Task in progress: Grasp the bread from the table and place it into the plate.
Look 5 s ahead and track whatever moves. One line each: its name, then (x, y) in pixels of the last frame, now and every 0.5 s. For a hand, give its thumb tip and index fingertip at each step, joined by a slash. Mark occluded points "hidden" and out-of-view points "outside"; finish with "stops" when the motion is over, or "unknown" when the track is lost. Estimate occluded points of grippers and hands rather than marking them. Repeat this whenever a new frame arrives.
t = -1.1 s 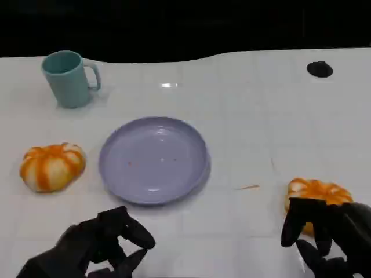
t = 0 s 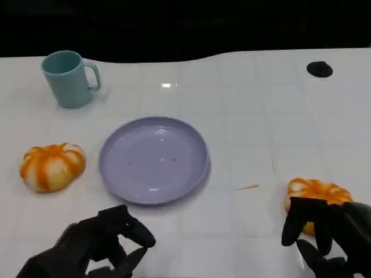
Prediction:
orange-striped bread roll: (318, 207) (318, 207) (318, 207) (318, 207) (318, 207) (312, 202) (303, 186) (285, 184) (249, 175) (205, 154) (184, 149)
left black robot hand: (146, 249)/(153, 244) (146, 250)/(153, 245) (146, 249)/(154, 244) (147, 250)/(154, 246) (147, 251)/(154, 248) (147, 251)/(155, 247) (151, 253)/(158, 248) (151, 252)/(159, 248) (151, 252)/(159, 248) (153, 254)/(161, 250) (155, 255)/(164, 252)
right black robot hand: (299, 241)/(286, 243) (301, 233)/(281, 216) (311, 236)/(287, 190) (312, 245)/(288, 183) (312, 240)/(294, 185) (299, 222)/(290, 179) (289, 207)/(280, 173) (271, 207)/(262, 175) (236, 199)/(227, 169) (193, 178)/(183, 151) (173, 168)/(163, 138)

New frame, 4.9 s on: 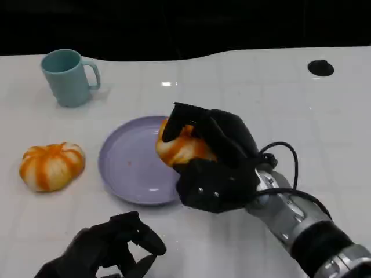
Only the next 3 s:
orange-striped bread roll: (187, 144) (169, 167) (164, 173) stops
right black robot hand: (174, 167)/(166, 139) (165, 172)/(152, 132) (180, 186)/(164, 139) (201, 202)/(182, 150) (226, 216)/(204, 165) (261, 223)/(242, 198) (296, 229)/(280, 231)

